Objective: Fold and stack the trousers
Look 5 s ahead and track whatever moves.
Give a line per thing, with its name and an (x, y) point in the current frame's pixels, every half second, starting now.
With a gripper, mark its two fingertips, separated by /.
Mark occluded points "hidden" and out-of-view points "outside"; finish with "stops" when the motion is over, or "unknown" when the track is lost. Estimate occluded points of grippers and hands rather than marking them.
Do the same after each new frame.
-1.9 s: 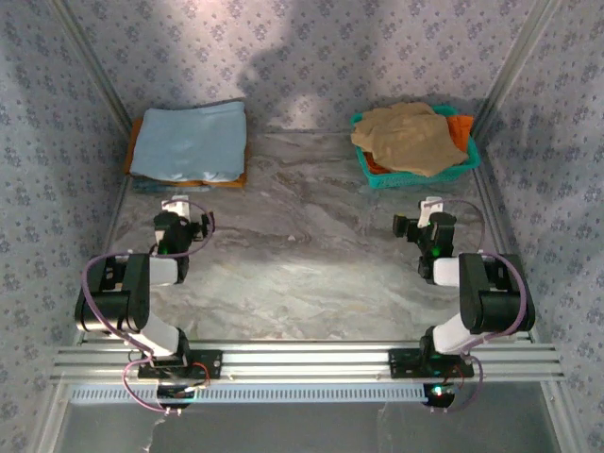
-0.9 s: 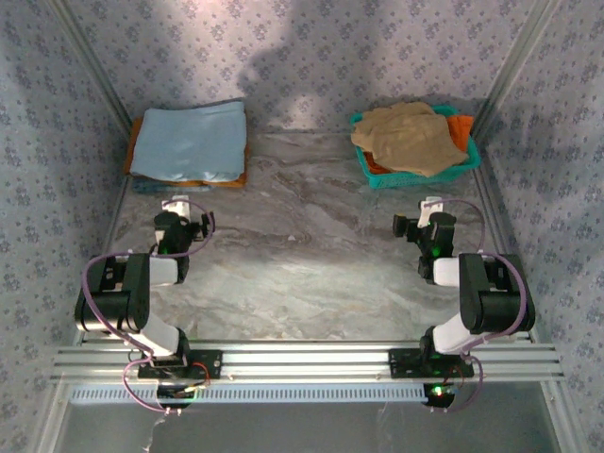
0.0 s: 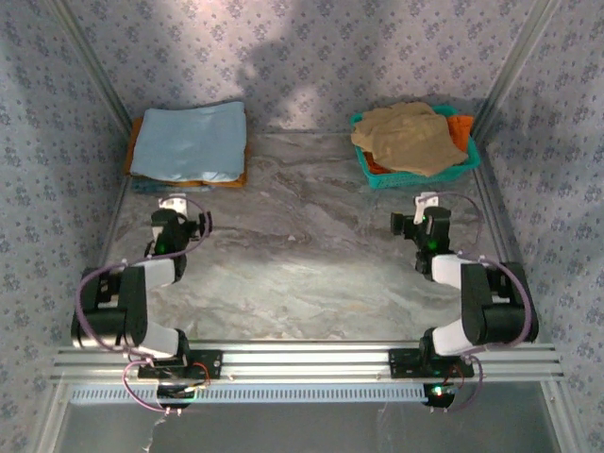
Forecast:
khaki trousers: (408, 139) (408, 139) (408, 139) (407, 139) (403, 141) (388, 149) (364, 179) (341, 217) (341, 217) (340, 216) (334, 205)
robot's left gripper: (170, 215)/(202, 212) (135, 161)/(168, 145) (179, 206)/(199, 188) (205, 240)/(224, 223) (204, 238)/(223, 220) (203, 230)/(221, 214) (184, 223)/(207, 203) (225, 242)/(259, 239) (338, 256)/(362, 281) (346, 275)/(350, 280) (303, 215)/(303, 215)
robot's right gripper: (399, 212)/(431, 212) (437, 135)/(471, 153) (412, 143)/(443, 158) (384, 152)/(415, 157) (403, 152)/(404, 152) (399, 97)/(400, 97) (266, 201)/(293, 185) (366, 195)/(397, 200) (423, 221)/(447, 241) (417, 223)/(439, 240) (387, 219)/(410, 233)

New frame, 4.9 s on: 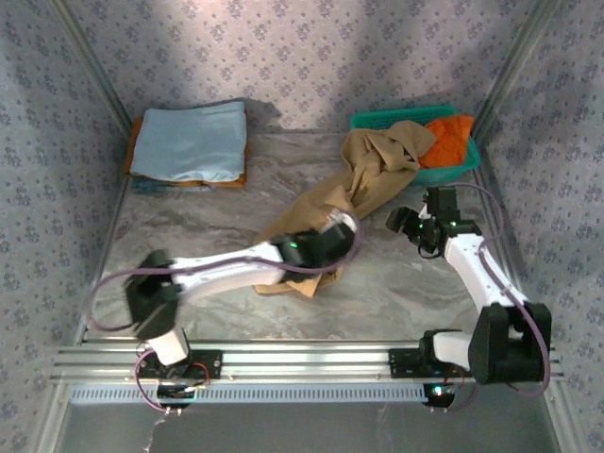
khaki trousers: (341, 208) (307, 193) (290, 198) (277, 214) (270, 243) (268, 257) (268, 257) (274, 253) (277, 252) (281, 251) (283, 250)
robot's left gripper: (329, 241)/(329, 241) (198, 204)/(198, 204) (180, 214)/(180, 214) (162, 203)/(162, 203) (139, 216)/(139, 216) (141, 229)/(161, 210) (195, 260)/(215, 245) (191, 273)/(208, 257) (184, 250)/(202, 236) (190, 251)/(212, 233) (181, 259)/(189, 248)
robot's right gripper: (392, 222)/(415, 236) (366, 192)/(386, 207) (375, 191)/(375, 192) (424, 176)/(425, 176) (387, 251)/(413, 260) (362, 223)/(384, 231) (367, 230)/(370, 232) (428, 205)/(428, 205) (449, 194)/(452, 196) (436, 206)/(453, 221) (435, 235)/(440, 243)

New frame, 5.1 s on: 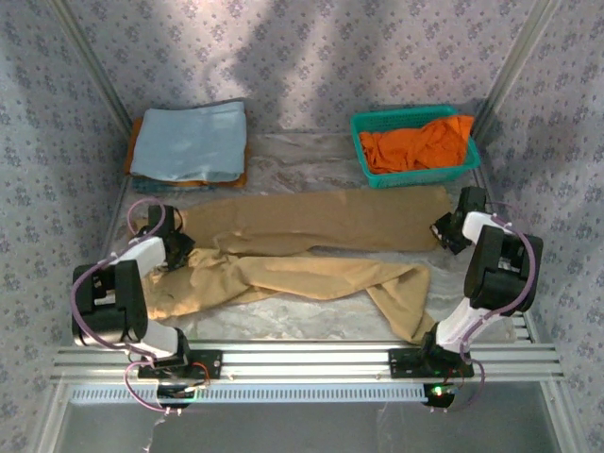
robot's left gripper: (182, 255)/(185, 250) (180, 219)/(186, 213) (178, 249)/(196, 232) (209, 301)/(224, 287) (208, 303)/(223, 288) (208, 302)/(224, 286) (210, 299)/(223, 286) (222, 268)/(233, 257) (212, 271)/(225, 258) (215, 288)/(226, 278) (214, 278)/(214, 278)
robot's right gripper: (439, 237)/(440, 239) (442, 221)/(449, 231) (417, 238)/(431, 253) (400, 262)/(412, 277) (400, 263)/(406, 273) (401, 262)/(407, 271) (401, 266)/(407, 275) (402, 267)/(409, 276) stops

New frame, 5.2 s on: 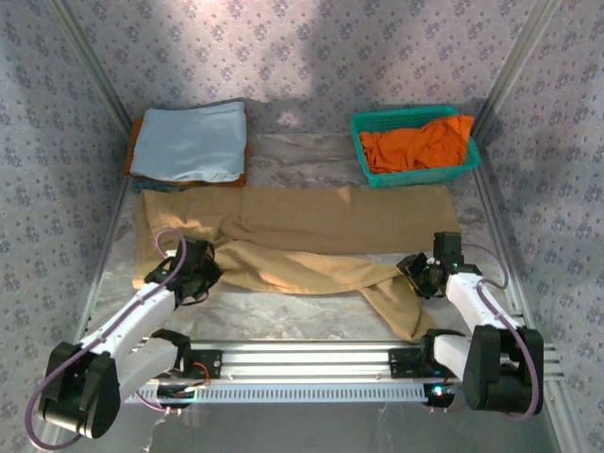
khaki trousers: (293, 241) (296, 239) (299, 230) (294, 227) (294, 245) (294, 250) (298, 250) (302, 251) stops
robot's left gripper: (213, 274)/(213, 274) (208, 270)/(208, 270) (206, 238)/(206, 238) (199, 258)/(199, 258) (200, 274)/(214, 259) (204, 266)/(218, 250) (205, 259)/(217, 245) (205, 259)/(217, 244) (205, 258)/(218, 242) (202, 262)/(217, 245) (195, 268)/(210, 250)
robot's right gripper: (400, 268)/(408, 281) (407, 264)/(408, 265) (416, 198)/(417, 199) (426, 270)/(426, 271) (400, 246)/(414, 263) (407, 249)/(415, 254) (447, 248)/(448, 249) (469, 243)/(478, 259) (379, 244)/(394, 250) (382, 261)/(397, 267) (381, 271)/(394, 281)

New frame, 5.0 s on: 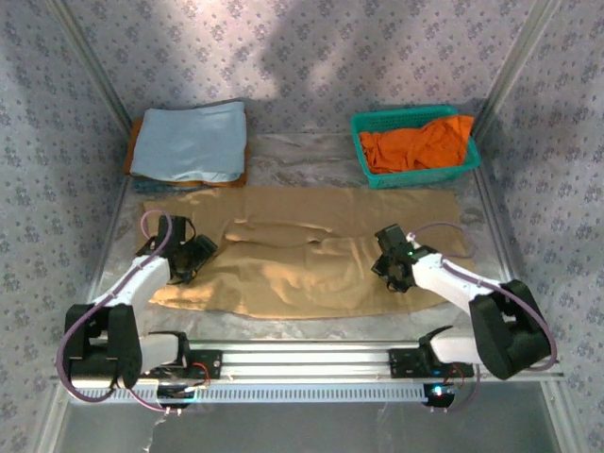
khaki trousers: (303, 251) (304, 253) (304, 253) (304, 254) (305, 255) (307, 256) (315, 259) (318, 259) (322, 258) stops
robot's left gripper: (195, 268)/(211, 250) (191, 258)/(205, 238) (193, 256)/(206, 236) (194, 256)/(207, 236) (195, 254)/(208, 234) (195, 253)/(206, 232) (195, 253)/(204, 232) (188, 236)/(197, 215) (181, 231)/(189, 209) (149, 283)/(154, 259) (156, 279)/(156, 277)
robot's right gripper: (381, 271)/(394, 281) (380, 276)/(391, 283) (367, 267)/(376, 273) (380, 274)/(395, 285) (436, 260)/(437, 261) (452, 278)/(452, 279) (455, 282)/(455, 282) (390, 225)/(391, 225) (410, 229)/(410, 230) (370, 224)/(371, 225) (366, 238)/(367, 239)

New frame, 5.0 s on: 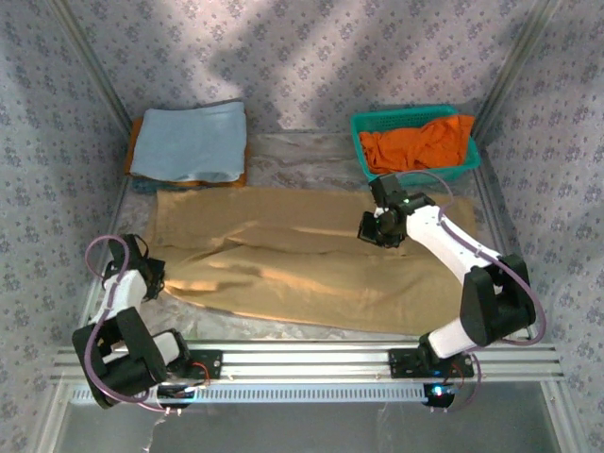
khaki trousers: (325, 258) (333, 257) (339, 257) (339, 257) (336, 258) (324, 261) (320, 261) (319, 261) (318, 260) (313, 262) (313, 262)
robot's left gripper: (156, 279)/(156, 277) (175, 238)/(176, 237) (212, 221)/(232, 213) (191, 223)/(204, 217) (192, 226)/(192, 226) (154, 283)/(160, 273) (168, 268)/(175, 257) (157, 230)/(165, 215) (164, 229)/(170, 214) (153, 239)/(162, 214) (159, 263)/(169, 237)
robot's right gripper: (366, 238)/(367, 239) (365, 240)/(366, 241) (367, 246)/(370, 247) (362, 247)/(365, 248) (362, 248)/(365, 249) (347, 251)/(350, 253) (348, 259)/(352, 260) (337, 270)/(340, 270) (341, 259)/(345, 261) (351, 260)/(361, 264) (356, 266)/(362, 268)

